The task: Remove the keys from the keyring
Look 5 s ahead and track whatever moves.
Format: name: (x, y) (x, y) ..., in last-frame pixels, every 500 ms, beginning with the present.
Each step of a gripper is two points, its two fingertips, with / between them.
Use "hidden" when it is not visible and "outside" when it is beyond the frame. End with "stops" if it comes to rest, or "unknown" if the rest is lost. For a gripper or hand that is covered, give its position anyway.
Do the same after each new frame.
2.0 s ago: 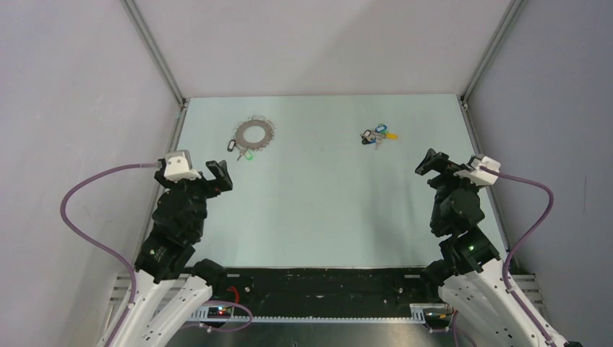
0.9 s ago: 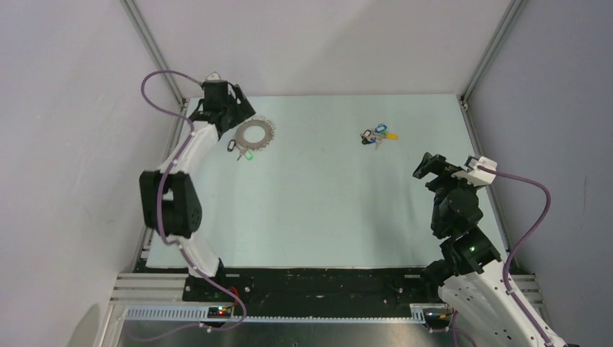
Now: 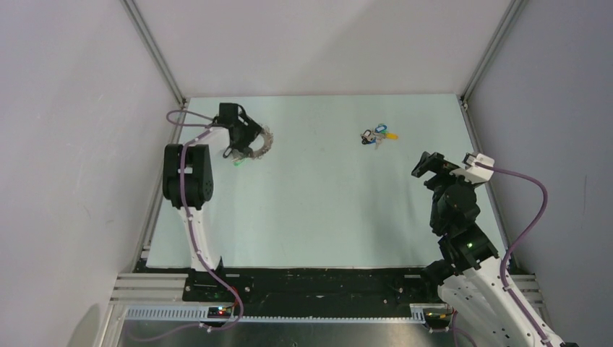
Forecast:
large metal keyring disc with wire loops: (254, 142) (279, 184) (298, 211) (301, 217) (307, 213) (327, 190) (304, 176) (286, 156) (294, 140) (294, 137) (293, 128)
key with black tag: (229, 152) (248, 177) hidden hidden hidden (316, 214) (291, 197) (283, 184) (306, 168) hidden hidden
key with green tag: (239, 161) (255, 197) (271, 219) (274, 223) (283, 223) (322, 220) (293, 214) (282, 188) (299, 173) hidden (302, 170)
robot's left gripper: (253, 150)/(264, 134) (295, 200)/(314, 192) (316, 193)/(333, 201) (311, 208)/(325, 218) (322, 213)/(322, 213) (322, 183)/(322, 183) (305, 164)/(305, 164) (290, 133)/(290, 133) (289, 121)/(289, 121) (283, 118)/(283, 118) (272, 120)/(281, 118)
robot's right gripper: (425, 153)/(455, 165) (427, 153)/(457, 166) (428, 153)/(457, 166) (428, 153)/(457, 166) (426, 153)/(455, 165) (388, 167)/(413, 164) (356, 184)/(372, 167) (331, 200)/(344, 175) (305, 184)/(321, 159) (282, 154)/(302, 134) (296, 140)/(297, 139)

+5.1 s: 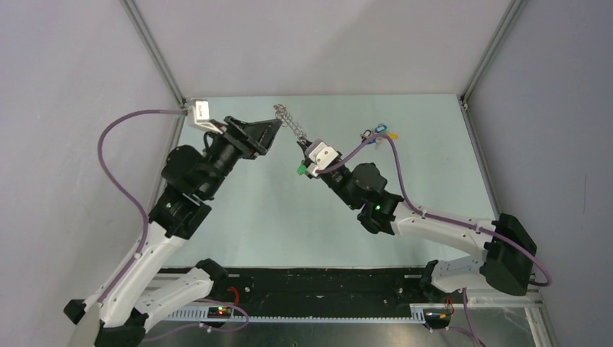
large metal keyring disc with wire loops: (292, 126) (314, 108) (312, 118) (311, 124) (312, 123) (312, 122) (312, 121) (320, 115) (322, 145) (306, 198) (308, 200)
key with black tag: hidden hidden hidden hidden hidden (329, 151) (328, 149) (327, 147) (318, 156) (306, 172) hidden
key with green tag: (302, 170) hidden hidden hidden hidden (340, 153) (337, 154) (340, 151) (326, 172) (295, 199) (294, 196)
robot's left gripper: (264, 121)/(279, 119) (279, 152)/(297, 160) (305, 148)/(318, 163) (313, 144)/(325, 160) (320, 146)/(330, 160) (326, 144)/(332, 153) (331, 147)/(334, 151) (333, 150)/(333, 150) (316, 156)/(316, 156) (308, 181)/(308, 181) (310, 180)/(310, 180)
robot's right gripper: (301, 137)/(301, 137) (326, 122)/(326, 121) (328, 131)/(328, 131) (328, 136)/(328, 135) (329, 134)/(329, 133) (328, 133)/(329, 132) (329, 133)/(329, 132) (332, 127)/(332, 126) (355, 134)/(377, 123) (351, 166)/(362, 151) (334, 182)/(337, 172)

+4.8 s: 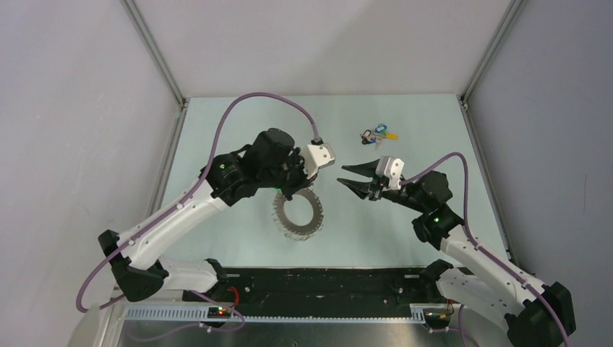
large metal keyring disc with wire loops: (298, 212) (329, 174) (308, 199) (319, 181) (324, 190) (326, 188) (318, 202) (319, 192) (306, 194) (313, 207) (302, 201)
key with green tag: (280, 192) (323, 204) (323, 212) hidden (308, 205) (314, 206) (328, 204) (326, 202) hidden (309, 221) (304, 213)
robot's right gripper: (338, 177)/(342, 167) (330, 188)/(333, 179) (318, 190)/(320, 182) (314, 184)/(314, 184) (320, 182)/(320, 182) (323, 179)/(323, 179) (323, 175)/(323, 175) (325, 173)/(325, 173) (311, 184)/(311, 184) (316, 191)/(320, 178) (333, 172)/(338, 161)

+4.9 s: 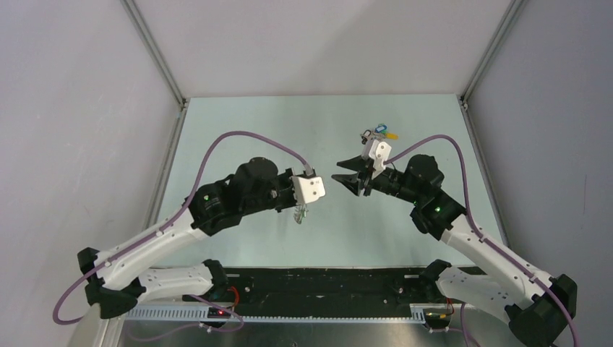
large metal keyring disc with wire loops: (302, 201) (301, 195) (311, 200) (319, 202) (321, 206) (321, 215) (317, 211) (311, 203) (327, 210) (323, 219) (322, 215)
key with green tag: (304, 213) hidden hidden hidden hidden (316, 198) hidden hidden (327, 197) hidden hidden
robot's left gripper: (305, 186)/(305, 186) (296, 177)/(296, 177) (303, 181)/(303, 181) (308, 183)/(308, 183) (311, 179)/(311, 179) (315, 183)/(315, 183) (316, 184)/(316, 184) (314, 184)/(314, 184) (312, 187)/(312, 187) (314, 192)/(314, 192) (312, 193)/(312, 193)
robot's right gripper: (332, 174)/(337, 164) (331, 164)/(336, 155) (320, 164)/(322, 157) (310, 169)/(310, 169) (322, 185)/(322, 185) (321, 194)/(322, 186) (316, 198)/(316, 191) (316, 193)/(316, 193) (327, 189)/(327, 189) (333, 192)/(337, 180) (328, 197)/(331, 184)

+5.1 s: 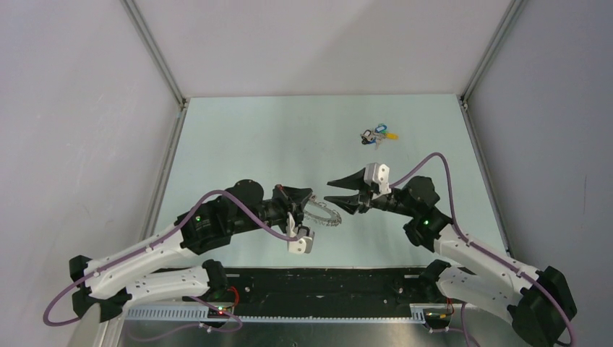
large metal keyring disc with wire loops: (323, 212) (322, 220) (315, 224) (316, 211) (346, 190) (421, 170) (420, 178) (433, 178) hidden hidden hidden
key with black tag: (312, 197) (312, 197) (311, 198) (308, 197) hidden (354, 139) hidden (372, 135) stops
robot's left gripper: (312, 193)/(312, 193) (311, 193)/(311, 193) (311, 194)/(311, 194) (309, 191)/(309, 191) (325, 185)/(325, 185) (361, 144)/(361, 144) (383, 133)/(383, 133) (370, 126)/(386, 118) (353, 102)/(375, 101) (294, 123)/(320, 126) (216, 133)/(248, 132)
robot's right gripper: (324, 196)/(327, 183) (315, 204)/(316, 191) (312, 203)/(312, 202) (325, 193)/(325, 193) (348, 173)/(348, 173) (421, 157)/(421, 157) (441, 159)/(441, 159) (461, 150)/(461, 150) (489, 144)/(520, 166) (453, 133)/(488, 147) (412, 137)/(446, 141)

